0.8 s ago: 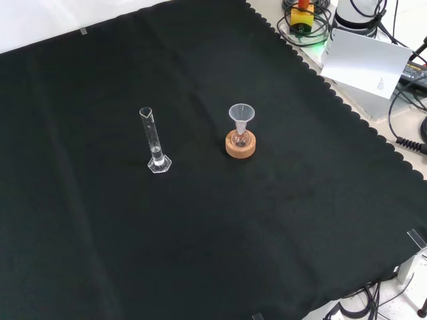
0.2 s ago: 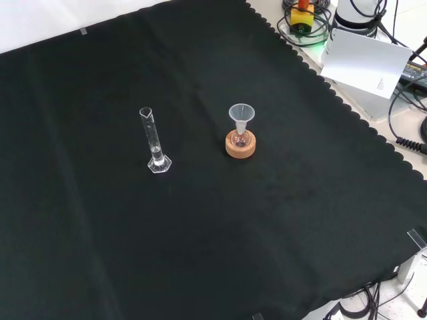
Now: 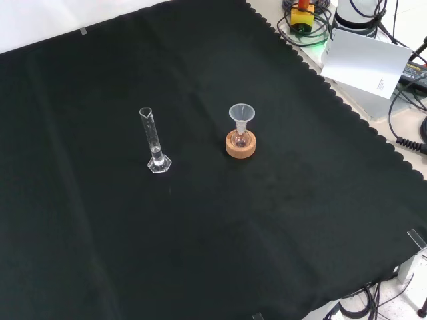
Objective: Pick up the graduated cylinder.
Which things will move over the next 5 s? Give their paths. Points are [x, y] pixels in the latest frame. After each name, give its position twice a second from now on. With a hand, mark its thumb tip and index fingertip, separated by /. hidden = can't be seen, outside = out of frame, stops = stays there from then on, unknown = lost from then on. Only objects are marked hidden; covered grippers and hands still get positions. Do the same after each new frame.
robot hand: outside outside outside [180, 17]/[137, 1] [180, 44]/[134, 30] [180, 79]/[130, 67] [180, 97]/[132, 89] [181, 109]/[135, 106] [179, 119]/[136, 120] [180, 128]/[138, 132] [179, 133]/[139, 139]

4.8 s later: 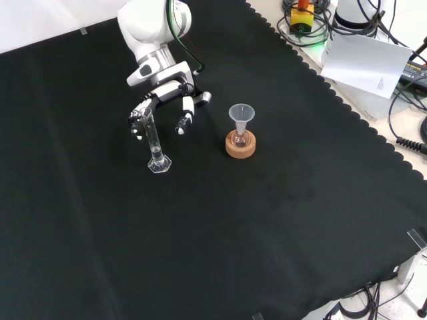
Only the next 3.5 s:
clear graduated cylinder: [154, 143] [154, 143] [154, 143] [154, 143] [154, 143] [154, 138] [153, 133] [153, 129]
robot hand: [180, 132]/[139, 137] [176, 134]/[137, 141] [172, 136]/[135, 144] [169, 139]/[138, 147] [167, 141]/[138, 148] [165, 138]/[140, 145] [163, 136]/[142, 141] [161, 134]/[143, 138]

